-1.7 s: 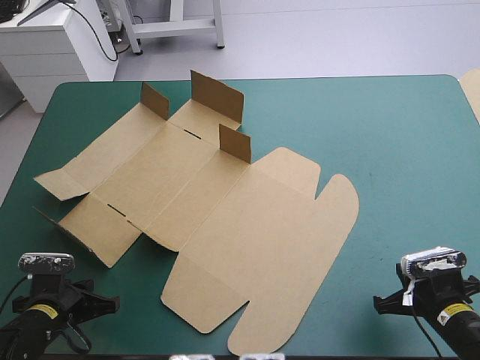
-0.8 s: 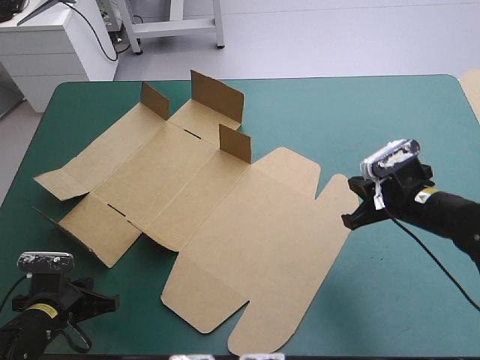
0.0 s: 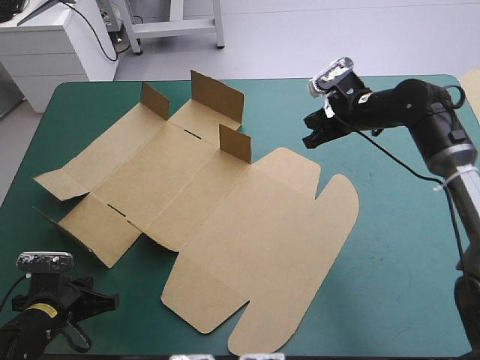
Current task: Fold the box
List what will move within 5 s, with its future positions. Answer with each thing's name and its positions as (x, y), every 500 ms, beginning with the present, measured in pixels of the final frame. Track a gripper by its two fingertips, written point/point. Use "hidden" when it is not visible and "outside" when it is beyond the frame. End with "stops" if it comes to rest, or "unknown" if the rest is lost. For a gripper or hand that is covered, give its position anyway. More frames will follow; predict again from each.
brown cardboard box: (210, 209) (210, 209) (210, 209) (210, 209) (210, 209) (211, 212) (213, 222) (215, 232) (224, 231) (224, 231) (228, 232)
right gripper: (305, 123)/(308, 119) (286, 129)/(291, 121) (267, 127)/(280, 112) (243, 136)/(261, 118) (229, 149)/(245, 133) (227, 152)/(239, 141) (227, 156)/(235, 148) (227, 160)/(230, 155) stops

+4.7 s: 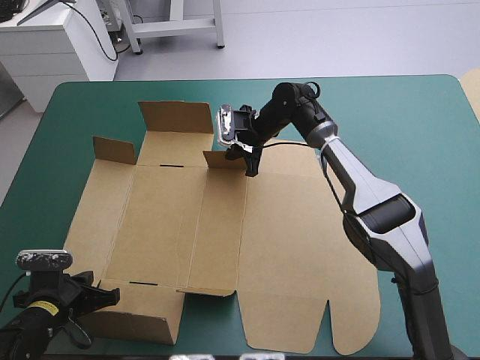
brown cardboard box: (223, 232) (231, 231) (236, 229) stops
left gripper: (81, 277)/(87, 277) (81, 277)/(87, 277) (81, 277)/(87, 277) (81, 277)/(87, 277) (81, 277)/(87, 277) (81, 278)/(87, 278) (82, 278)/(88, 278) (78, 258)/(84, 258) (76, 227)/(82, 228) (98, 210)/(101, 212) (99, 194)/(101, 198)
right gripper: (226, 158)/(227, 155) (230, 159)/(231, 155) (231, 159)/(234, 148) (234, 151)/(242, 129) (256, 117)/(267, 99) (307, 165)/(324, 149) (359, 214)/(381, 201) (388, 238)/(413, 228) (397, 244)/(424, 235) (394, 247)/(422, 238) (392, 249)/(420, 240)

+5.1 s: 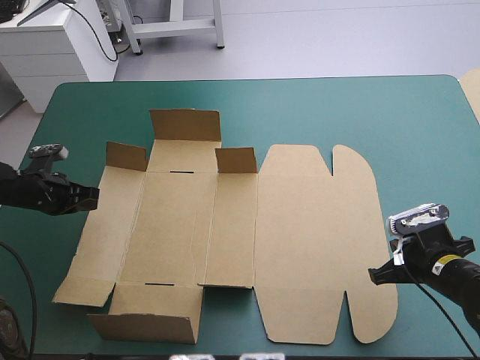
brown cardboard box: (236, 230) (236, 230) (236, 230) (236, 230) (236, 230) (236, 230) (238, 230) (241, 229) (250, 225) (271, 216) (299, 228)
left gripper: (85, 192)/(86, 196) (66, 199)/(67, 203) (49, 211)/(49, 215) (45, 229)/(49, 223) (55, 258)/(70, 237) (83, 251)/(100, 233) (101, 250)/(118, 236) (116, 247)/(121, 244) (128, 224)/(133, 222) (156, 174)/(160, 173) (201, 152)/(203, 155)
right gripper: (391, 249)/(419, 240) (391, 249)/(419, 240) (390, 248)/(418, 239) (388, 248)/(416, 239) (385, 247)/(413, 238) (381, 247)/(409, 238) (381, 247)/(409, 238) (381, 247)/(409, 238) (381, 244)/(409, 235) (382, 235)/(409, 227) (408, 201)/(438, 193)

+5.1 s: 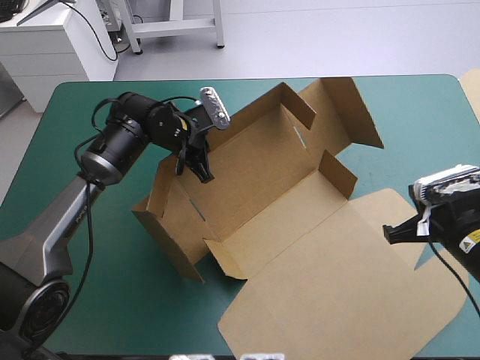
brown cardboard box: (303, 230) (291, 240) (278, 249) (259, 251) (259, 247) (259, 245) (257, 246) (256, 247) (253, 248) (250, 250) (249, 250)
left gripper: (207, 149)/(209, 153) (220, 153)/(221, 157) (232, 156)/(232, 160) (226, 155)/(226, 159) (220, 152)/(220, 157) (217, 154)/(217, 158) stops
right gripper: (412, 196)/(443, 188) (429, 187)/(460, 181) (445, 178)/(477, 174) (427, 165)/(460, 161) (399, 133)/(430, 129) (368, 108)/(397, 104) (345, 124)/(370, 121) (333, 150)/(354, 145) (326, 171)/(345, 160) (319, 193)/(336, 175) (312, 198)/(330, 179)

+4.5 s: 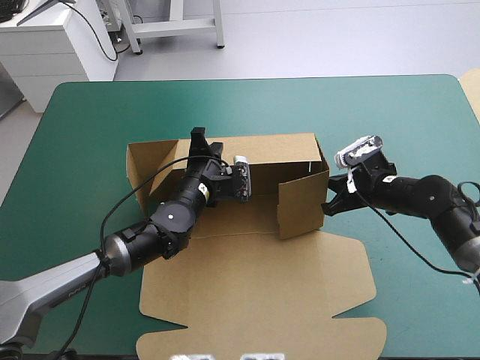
brown cardboard box: (250, 250) (249, 250) (249, 251) (248, 251) (254, 251) (259, 252) (264, 252) (275, 235) (275, 235) (284, 253) (292, 247)
left gripper: (217, 155)/(217, 160) (217, 156)/(217, 160) (217, 157)/(217, 161) (217, 157)/(217, 162) (223, 156)/(224, 176) (229, 154)/(232, 191) (235, 154)/(240, 205) (262, 192)/(267, 213) (205, 164)/(222, 199) (91, 123)/(118, 136) (86, 122)/(113, 133)
right gripper: (319, 193)/(336, 175) (311, 198)/(329, 180) (304, 202)/(322, 184) (297, 206)/(316, 187) (302, 196)/(316, 183) (306, 187)/(316, 178) (311, 176)/(317, 173) (321, 153)/(326, 150) (319, 152)/(324, 149) (315, 167)/(321, 164) (331, 151)/(336, 149)

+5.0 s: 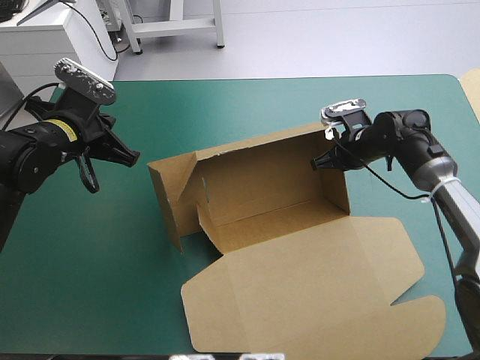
brown cardboard box: (293, 247) (286, 246) (281, 244) (281, 244) (281, 244) (281, 244) (293, 250) (307, 231) (315, 206) (315, 202) (312, 200)
left gripper: (86, 121)/(113, 133) (87, 123)/(114, 135) (87, 124)/(115, 136) (87, 124)/(115, 136) (87, 124)/(115, 136) (89, 126)/(115, 137) (95, 129)/(118, 138) (102, 135)/(116, 141) (116, 146)/(121, 149) (152, 150)/(154, 153) (185, 146)/(185, 150)
right gripper: (331, 151)/(336, 149) (319, 154)/(336, 150) (310, 159)/(335, 153) (311, 166)/(333, 160) (312, 174)/(332, 168) (315, 175)/(329, 170) (319, 172)/(327, 169) (345, 151)/(351, 149) (373, 129)/(379, 127) (375, 124)/(381, 123) (373, 123)/(379, 121)

